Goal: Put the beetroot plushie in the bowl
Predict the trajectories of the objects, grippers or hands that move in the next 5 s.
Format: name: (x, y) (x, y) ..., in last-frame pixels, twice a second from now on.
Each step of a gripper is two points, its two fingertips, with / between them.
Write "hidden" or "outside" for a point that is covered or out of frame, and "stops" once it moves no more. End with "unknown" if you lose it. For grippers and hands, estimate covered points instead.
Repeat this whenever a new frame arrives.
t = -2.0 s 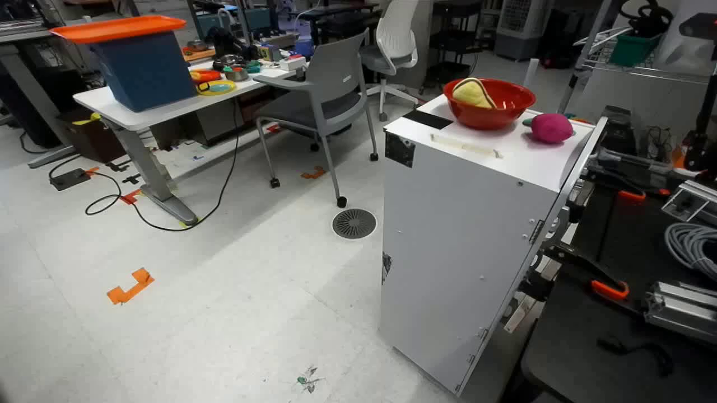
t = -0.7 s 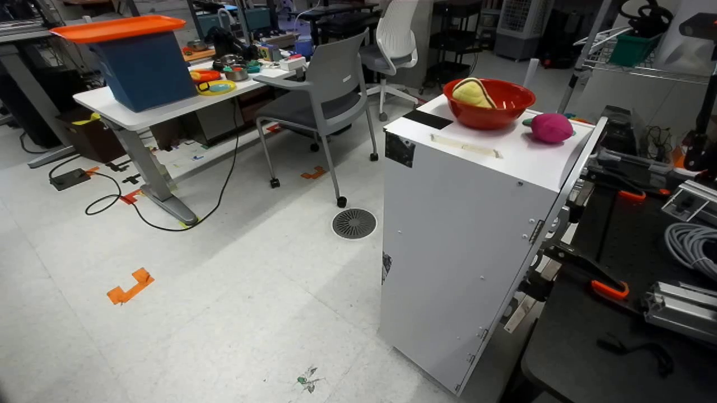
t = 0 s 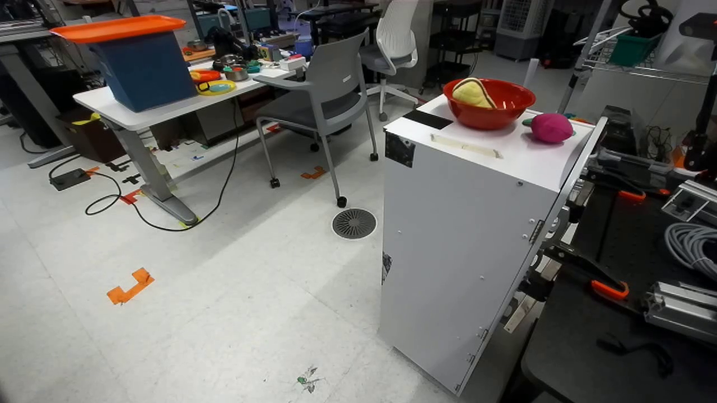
gripper: outside outside outside (575, 31)/(598, 39) (572, 58)/(597, 59) (570, 84)/(596, 79) (569, 104)/(597, 94) (571, 104)/(600, 95) (573, 106)/(602, 96) (571, 107)/(599, 93) (564, 102)/(592, 85)

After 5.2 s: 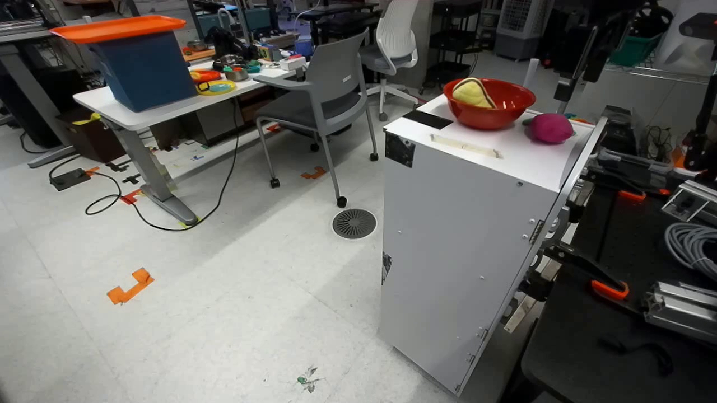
magenta beetroot plushie: (549, 128) (549, 128) (549, 128) (550, 128) (551, 129) (551, 129) (550, 120) (550, 94) (559, 78) (563, 66) (563, 54)
gripper: (561, 101)/(589, 82) (547, 110)/(576, 93) (542, 116)/(572, 100) (540, 126)/(570, 110) (543, 136)/(568, 119) (549, 137)/(563, 121) (551, 127)/(561, 113) (552, 100)/(562, 88) (561, 86)/(570, 74) (564, 73)/(573, 61) (564, 60)/(573, 50)

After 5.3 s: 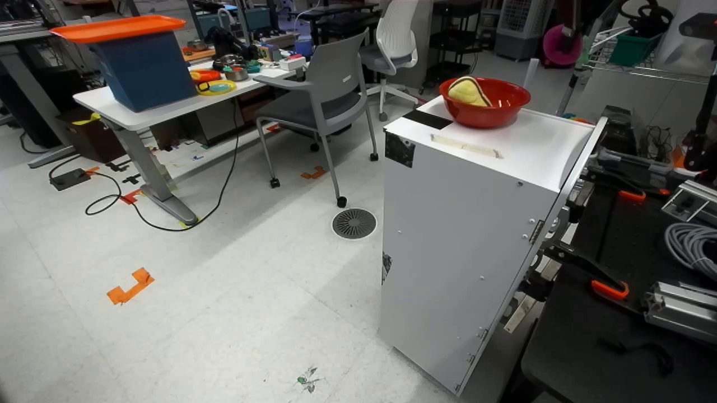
magenta beetroot plushie: (563, 46) (558, 51) (542, 26) (538, 11) (537, 15) (516, 81) (509, 91) stops
gripper: (563, 52)/(572, 43) (557, 57)/(566, 47) (541, 32)/(551, 25) (538, 15)/(548, 9) (536, 20)/(547, 13) (527, 21)/(560, 13) (523, 18)/(559, 11) (531, 17)/(564, 11) (559, 21)/(590, 18) (595, 36)/(623, 31) (609, 44)/(638, 36)

